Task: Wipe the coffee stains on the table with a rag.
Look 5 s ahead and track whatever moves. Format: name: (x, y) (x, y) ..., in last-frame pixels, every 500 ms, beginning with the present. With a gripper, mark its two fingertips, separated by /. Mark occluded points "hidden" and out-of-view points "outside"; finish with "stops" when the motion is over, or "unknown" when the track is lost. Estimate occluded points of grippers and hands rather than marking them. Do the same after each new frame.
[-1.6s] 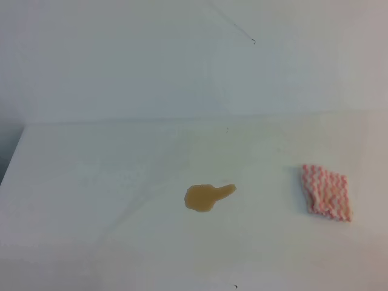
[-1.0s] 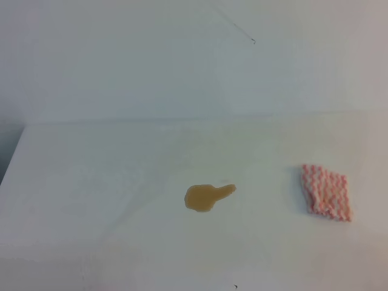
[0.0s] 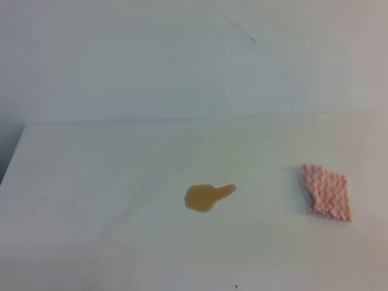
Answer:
pink and white zigzag rag: (326, 193) (326, 193) (326, 193) (326, 193) (326, 193) (326, 193) (326, 193) (326, 193) (315, 191) (277, 179) (250, 189)
black robot gripper: outside outside outside outside outside outside outside (311, 200)/(331, 196) (307, 198)/(317, 194) (271, 181)/(277, 179) (243, 193)/(249, 191)

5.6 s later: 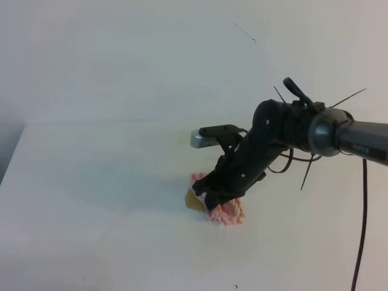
pink and white zigzag rag: (218, 200) (198, 204) (195, 203) (213, 195) (244, 185) (285, 182) (313, 190) (325, 195) (319, 205) (312, 212) (312, 212)
black robot gripper: (209, 209)/(216, 206) (190, 213)/(197, 210) (188, 212)/(195, 209) (207, 203)/(213, 200) (238, 191)/(245, 189) (283, 188)/(289, 186) (312, 196)/(319, 195) (324, 202)/(331, 201) (337, 188)/(346, 187) (355, 168)/(366, 166) (350, 175)/(362, 173)

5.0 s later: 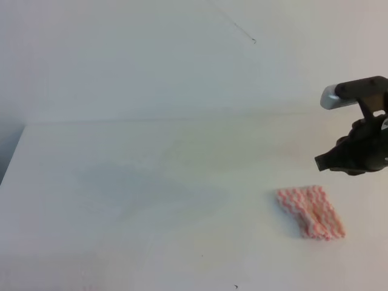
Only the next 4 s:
black robot gripper: (350, 175)/(362, 173) (352, 161)/(363, 158) outside outside outside outside outside outside outside

